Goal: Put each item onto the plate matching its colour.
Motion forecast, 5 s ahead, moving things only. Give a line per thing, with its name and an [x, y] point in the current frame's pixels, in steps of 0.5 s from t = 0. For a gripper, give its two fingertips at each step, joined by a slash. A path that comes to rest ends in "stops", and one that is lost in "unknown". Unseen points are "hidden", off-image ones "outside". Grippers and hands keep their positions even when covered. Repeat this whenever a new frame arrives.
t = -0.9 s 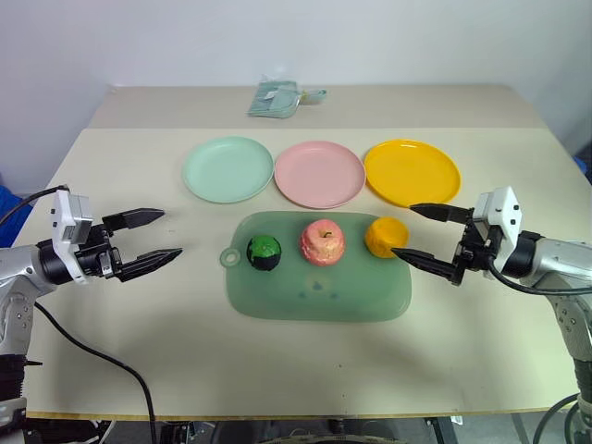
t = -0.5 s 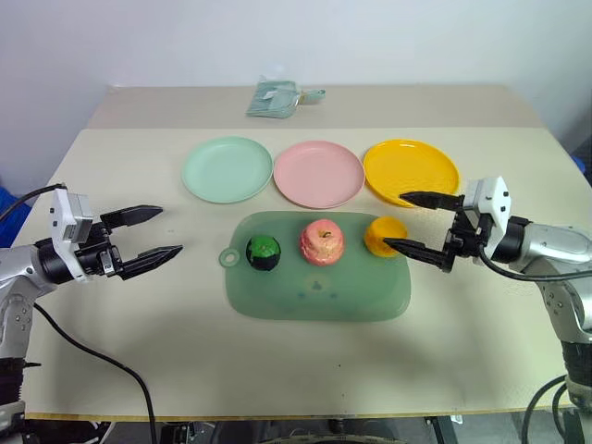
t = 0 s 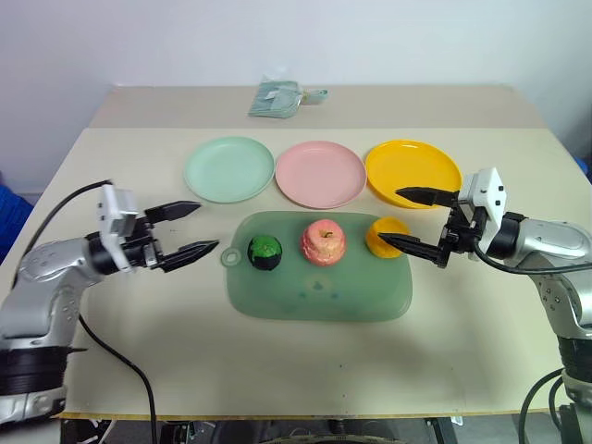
green and black fruit: [265, 253] [265, 253] [266, 250] [235, 175] [216, 146] [226, 157] [221, 159] [216, 161] stops
pink apple: [323, 242] [323, 242] [323, 242] [323, 242] [323, 242] [323, 242] [320, 242] [316, 241] [312, 219] [307, 190] [303, 167]
left gripper: [202, 204]/[219, 241] [252, 221]/[263, 260] [265, 232]/[277, 261] [234, 162]/[253, 176] [212, 136]/[231, 142] [214, 109]/[247, 129] [217, 163]/[239, 193] [221, 216]/[230, 257] [217, 205]/[231, 243] [210, 189]/[231, 223] [203, 175]/[229, 206]
right gripper: [395, 191]/[377, 234] [399, 197]/[379, 239] [403, 196]/[383, 239] [400, 149]/[370, 191] [355, 138]/[326, 178] [358, 150]/[329, 189] [336, 177]/[315, 218] [314, 204]/[301, 247] [317, 187]/[301, 220] [320, 164]/[299, 183] [341, 132]/[311, 144]

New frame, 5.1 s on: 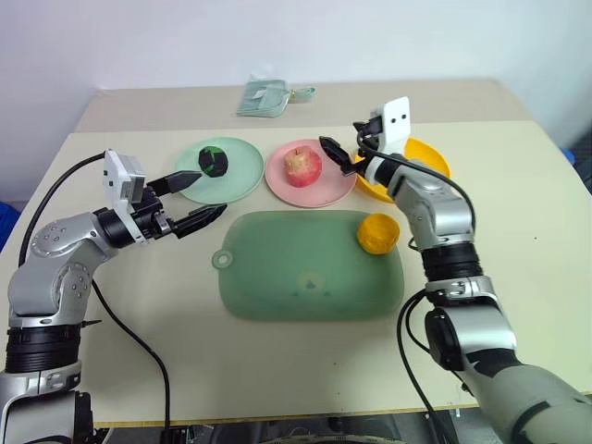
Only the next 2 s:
pink apple: [302, 166] [313, 173] stops
yellow-orange fruit: [378, 234] [379, 234] [387, 218] [421, 132] [415, 155]
left gripper: [203, 174]/[228, 204] [222, 177]/[238, 216] [231, 183]/[245, 222] [230, 178]/[247, 217] [216, 177]/[234, 217]
right gripper: [353, 124]/[319, 138] [376, 191]/[355, 221] [391, 205]/[370, 230] [423, 131]/[398, 141] [386, 136]/[362, 165]

